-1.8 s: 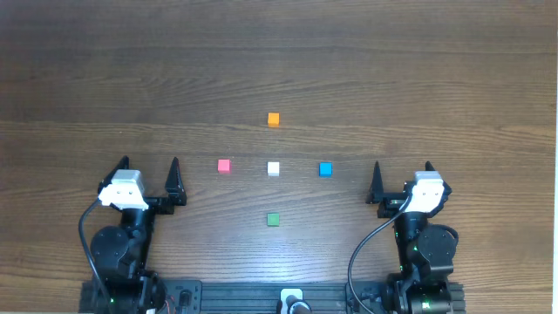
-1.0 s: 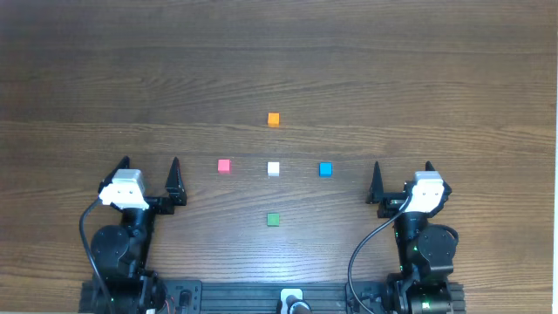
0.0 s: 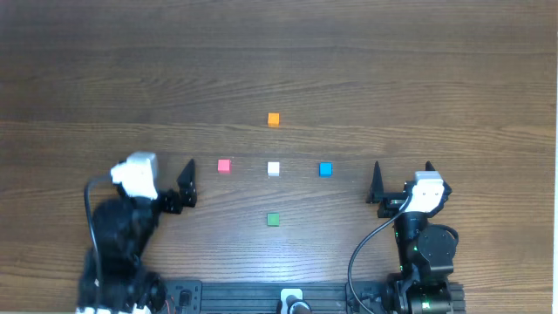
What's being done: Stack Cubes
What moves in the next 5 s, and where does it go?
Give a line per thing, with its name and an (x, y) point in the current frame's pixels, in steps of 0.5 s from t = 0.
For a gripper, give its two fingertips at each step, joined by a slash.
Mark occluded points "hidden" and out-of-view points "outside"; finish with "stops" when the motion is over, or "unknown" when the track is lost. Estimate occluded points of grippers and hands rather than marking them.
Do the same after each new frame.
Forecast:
left gripper: (143, 154)/(193, 159) (194, 131)/(237, 132) (200, 144)/(242, 145) (206, 158)/(246, 158) (208, 161)/(242, 161) (211, 164)/(239, 164) (214, 165)/(235, 165) (220, 165)/(234, 165) (236, 164)/(250, 164) (252, 162)/(266, 162) (264, 161)/(278, 161)

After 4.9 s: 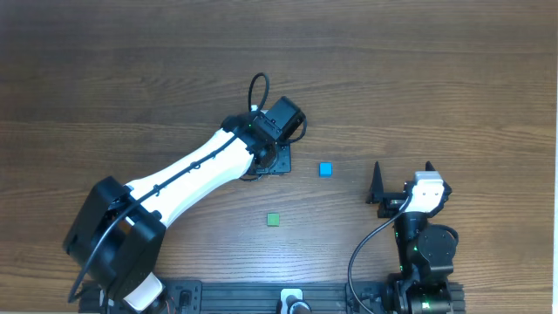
left gripper: (264, 161)/(278, 161) (265, 162)/(279, 162) (266, 163)/(280, 163) (267, 163)/(281, 163) (267, 164)/(281, 164) (266, 164)/(281, 164) (265, 163)/(283, 163) (264, 156)/(287, 156) (260, 123)/(285, 123) (260, 120)/(284, 120) (265, 120)/(282, 120)

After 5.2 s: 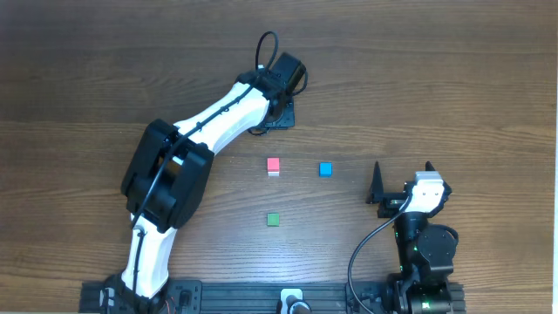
left gripper: (267, 120)/(281, 120) (269, 122)/(283, 122) (269, 133)/(283, 133) (269, 147)/(283, 147) (269, 156)/(283, 156) (268, 159)/(282, 159) stops

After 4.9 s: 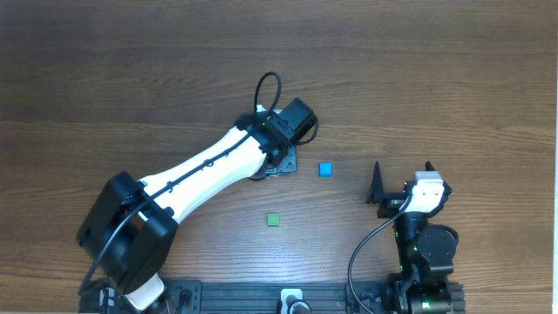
left gripper: (267, 160)/(281, 160) (266, 163)/(280, 163) (262, 162)/(288, 162) (243, 124)/(276, 128) (169, 86)/(214, 83) (112, 121)/(157, 112) (109, 155)/(153, 148) (120, 155)/(166, 152) (131, 155)/(179, 157) stops
right gripper: (377, 161)/(428, 161) (377, 161)/(428, 161) (377, 161)/(428, 161) (377, 161)/(428, 161) (377, 161)/(428, 161) (377, 161)/(428, 161) (377, 161)/(428, 161) (377, 161)/(428, 161) (377, 161)/(428, 161) (373, 162)/(423, 161) (365, 164)/(413, 163)

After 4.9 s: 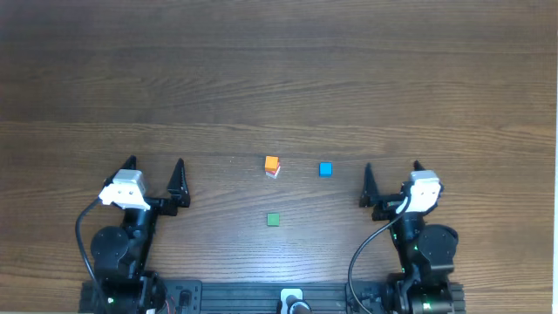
right gripper: (368, 162)/(416, 160) (352, 173)/(402, 172) (314, 196)/(362, 194) (269, 223)/(313, 219) (261, 223)/(302, 220) (257, 222)/(294, 220) (258, 221)/(289, 220) (260, 220)/(285, 220) (266, 220)/(281, 220) stops

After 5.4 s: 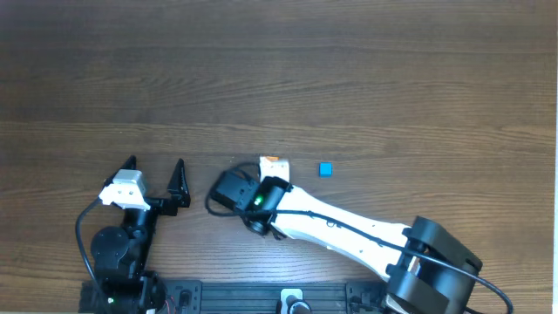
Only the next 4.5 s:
right gripper: (258, 214)/(272, 214) (262, 160)/(276, 160) (260, 160)/(274, 160) (261, 157)/(275, 157) (262, 157)/(276, 157) (262, 158)/(276, 158) (263, 157)/(277, 157) (261, 156)/(279, 156) (256, 155)/(282, 155) (251, 154)/(285, 154)

